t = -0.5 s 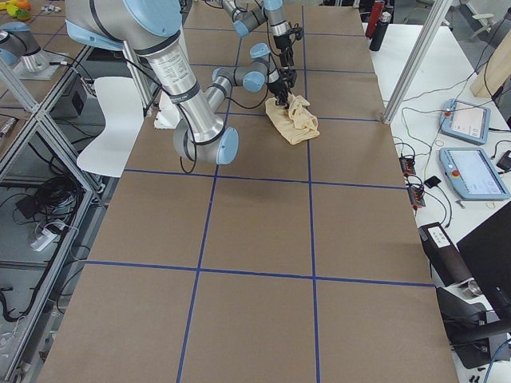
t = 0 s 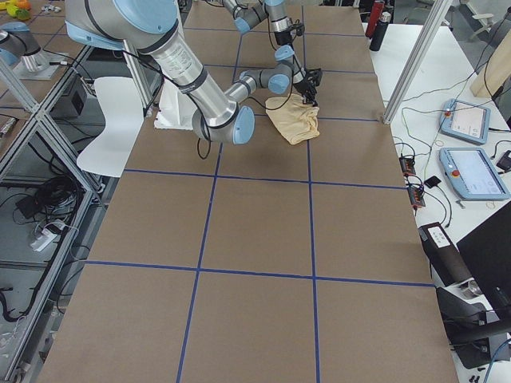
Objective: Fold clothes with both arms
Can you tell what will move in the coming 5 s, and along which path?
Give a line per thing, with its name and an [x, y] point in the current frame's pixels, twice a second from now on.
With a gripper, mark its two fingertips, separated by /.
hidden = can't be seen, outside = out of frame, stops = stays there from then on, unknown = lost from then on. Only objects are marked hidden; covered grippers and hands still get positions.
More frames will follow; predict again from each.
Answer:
robot's left gripper: [294, 63]/[290, 70] [292, 61]/[289, 67] [292, 61]/[288, 67] [292, 61]/[288, 67] [292, 60]/[288, 66] [292, 59]/[288, 66] [290, 52]/[285, 59] [297, 27]/[290, 36] outside/[291, 1] outside outside
robot's right gripper: [315, 106]/[315, 106] [327, 97]/[327, 97] [317, 98]/[316, 102] [300, 110]/[299, 114] [316, 118]/[315, 123] [332, 113]/[331, 119] [327, 107]/[325, 121] [308, 125]/[306, 141] [288, 176]/[291, 196] [256, 243]/[256, 271] [241, 270]/[240, 301]

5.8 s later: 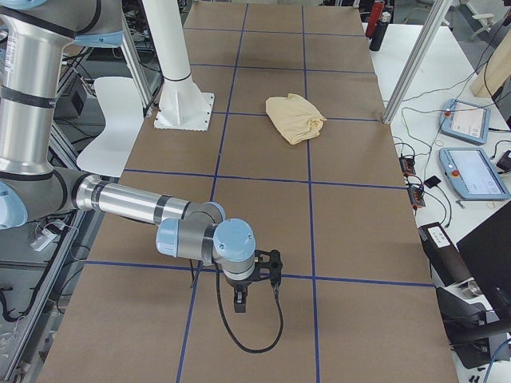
robot's right gripper: [243, 273]/[242, 303] [245, 273]/[244, 304] [242, 274]/[242, 305] [246, 272]/[246, 303] [255, 248]/[253, 276] [255, 246]/[252, 274] stops

